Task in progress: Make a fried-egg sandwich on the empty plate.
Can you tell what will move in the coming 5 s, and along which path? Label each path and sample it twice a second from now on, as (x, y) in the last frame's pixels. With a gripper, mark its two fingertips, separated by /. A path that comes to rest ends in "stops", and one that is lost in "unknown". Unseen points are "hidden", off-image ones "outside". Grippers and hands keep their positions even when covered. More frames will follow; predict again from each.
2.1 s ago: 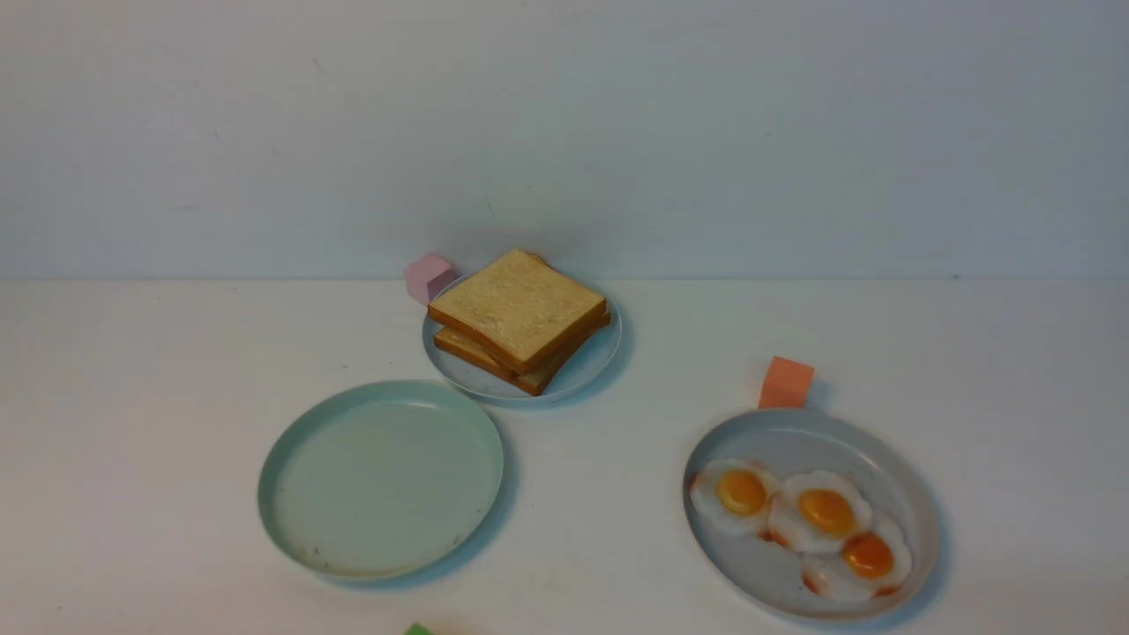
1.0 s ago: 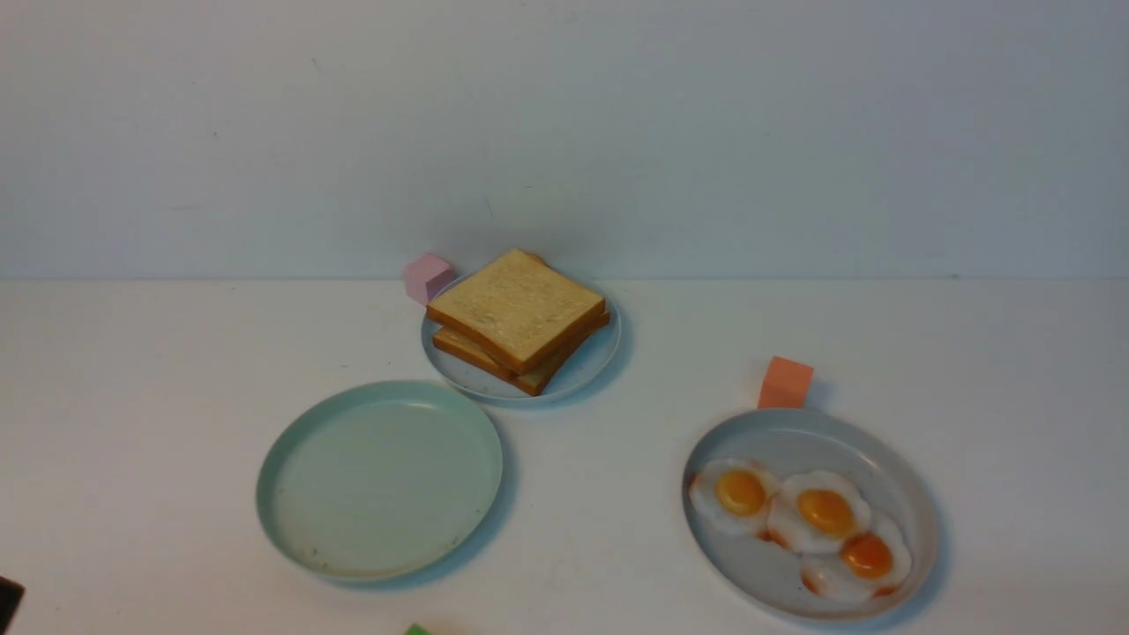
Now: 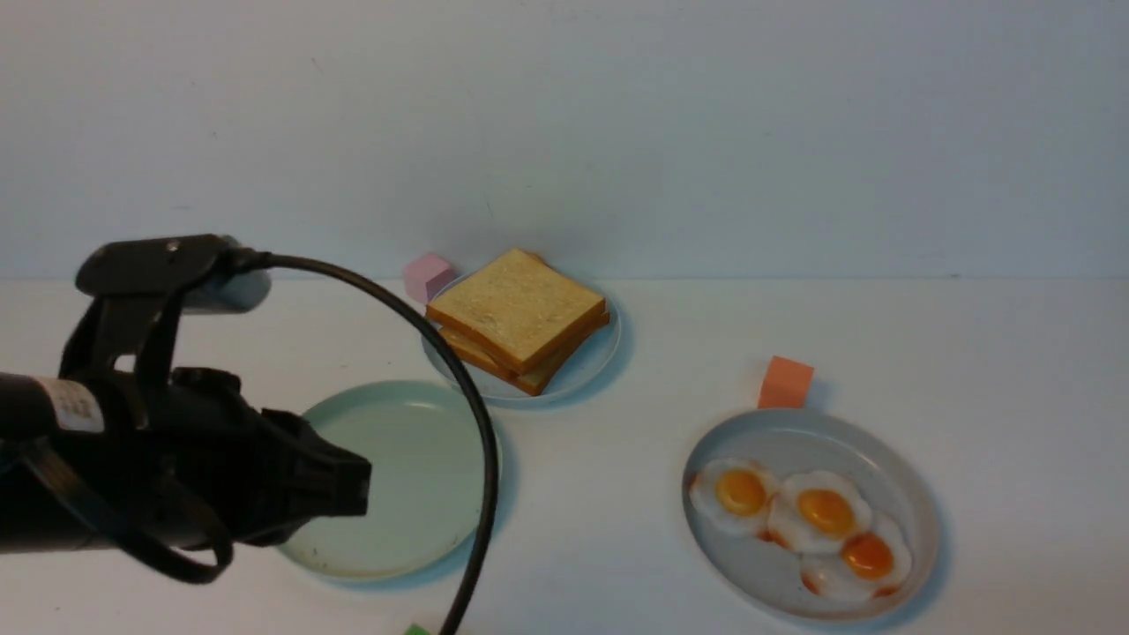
toast slice: (517, 309) (517, 309) (517, 309) (517, 309) (515, 306) (466, 291) (392, 344) (378, 446) (383, 467) stops
robot's left gripper: (352, 480)/(357, 481) (460, 390)/(465, 391) (533, 303)/(541, 306) (537, 315)/(576, 340) (542, 324)/(560, 338) (543, 250)/(545, 252) (406, 413)/(408, 415) (422, 459)/(425, 462) (396, 439)/(435, 483) (298, 378)/(298, 378) outside
robot's right gripper: outside outside (1050, 517)/(1080, 482) (1025, 515)/(1054, 478) (1016, 496)/(1046, 461) (1016, 495)/(1047, 460) (1007, 475)/(1038, 441) (998, 480)/(1028, 447) (1005, 500)/(1035, 465) (872, 522)/(905, 480) (781, 565)/(813, 490)

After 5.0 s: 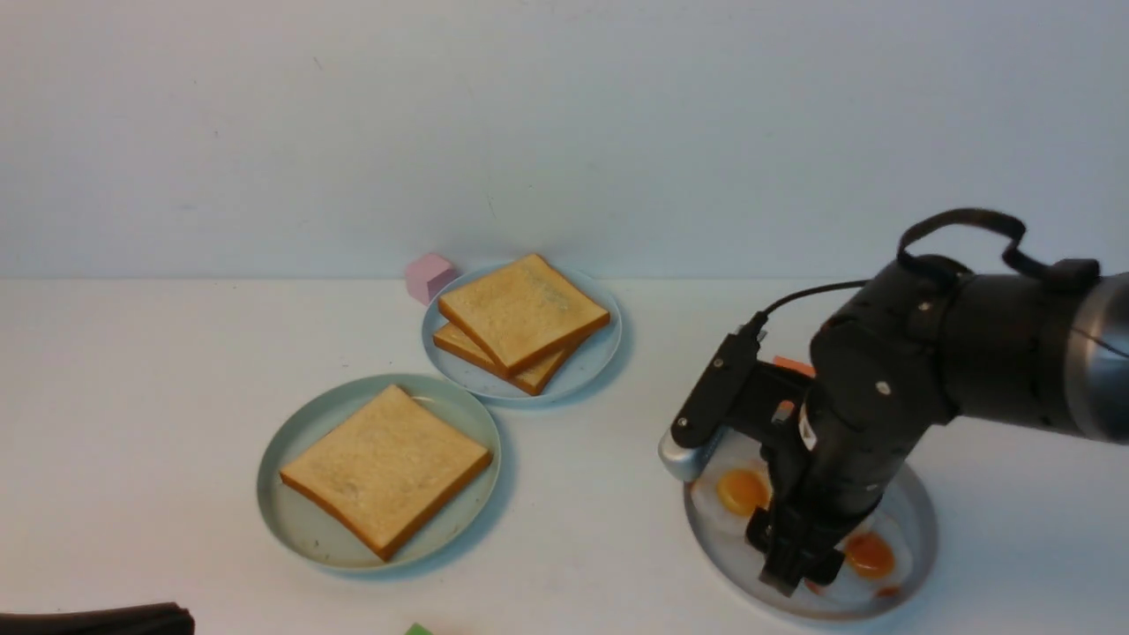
fried egg: (820, 512) (821, 511) (822, 508) (818, 490) hidden hidden hidden hidden hidden hidden (402, 473)
robot's left gripper: outside (178, 633)/(178, 633) (178, 633)/(178, 633) (178, 633)/(178, 633) (178, 633)/(178, 633) (126, 575)/(126, 575) outside outside outside outside (193, 617)/(193, 618)
robot's right gripper: (781, 565)/(813, 490) (772, 567)/(792, 490) (780, 550)/(792, 492) (792, 532)/(797, 500) (802, 485)/(805, 472) (661, 352)/(666, 338) (376, 407)/(379, 392) (376, 428)/(376, 414) (376, 453)/(381, 416) (361, 547)/(387, 450) (622, 327)/(623, 326)

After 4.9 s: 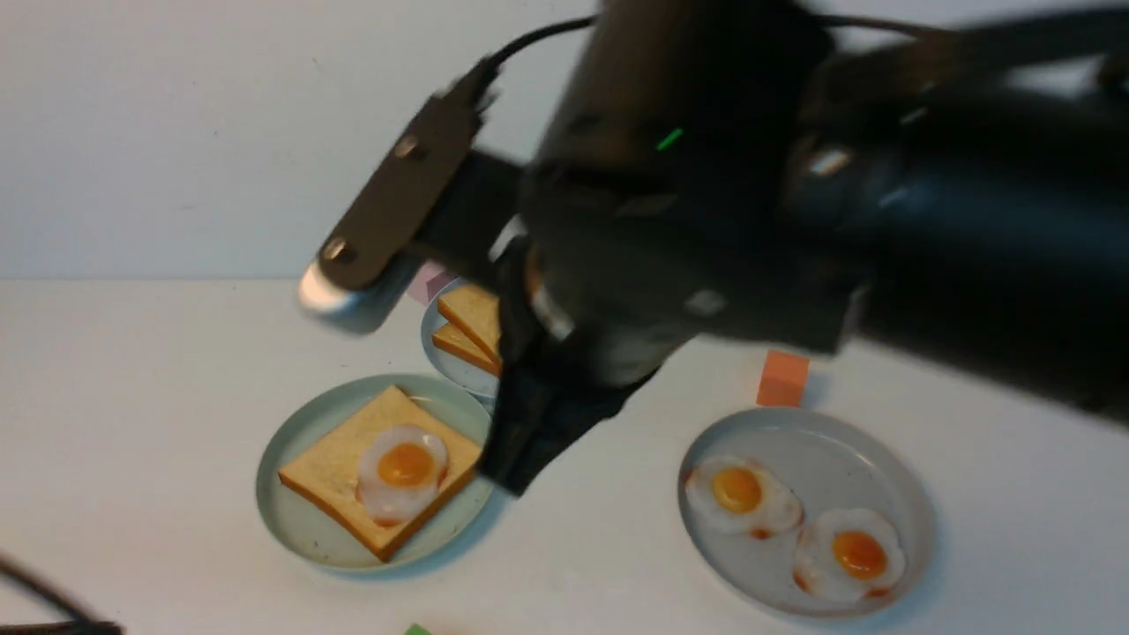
toast slice: (524, 314) (524, 314) (524, 314) (524, 314) (524, 314) (507, 273) (414, 339) (377, 424) (376, 450) (378, 453) (379, 460)
robot's left gripper: outside (473, 430)/(474, 430) (538, 331)/(539, 332) (523, 310)/(557, 338) (522, 330)/(549, 358) (530, 309)/(532, 311) (427, 303)/(429, 305) (399, 444)/(402, 446) (404, 470)/(406, 472) (398, 464)/(416, 483) (401, 425)/(439, 451)
robot's right gripper: (555, 374)/(567, 353) (857, 376)/(857, 375) (1077, 431)/(1078, 430) (1089, 435)/(1092, 432) (1093, 426)/(1096, 423) (1093, 426)/(1097, 422) (1090, 419)/(1095, 414) (1070, 425)/(1075, 419) (1067, 420)/(1074, 413) (1060, 412)/(1068, 405) (1060, 412)/(1069, 403)

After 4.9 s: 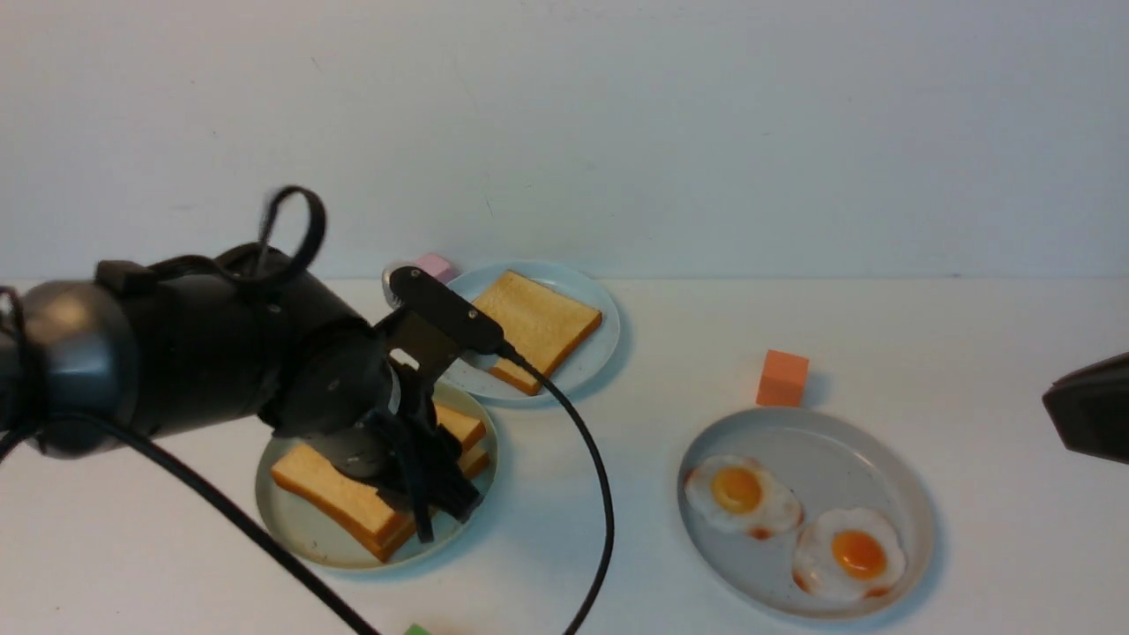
robot's left gripper: (396, 449)/(433, 480) (248, 367)/(248, 367) (126, 570)/(126, 570) (135, 583)/(135, 583) (135, 583)/(135, 584) (134, 583)/(136, 584) (133, 584)/(139, 588) (134, 587)/(142, 592) (12, 556)/(12, 556) outside outside
robot's right gripper: (1060, 412)/(1069, 404) (1059, 412)/(1069, 402) (1057, 416)/(1070, 403) (1054, 415)/(1070, 400) outside outside outside stops

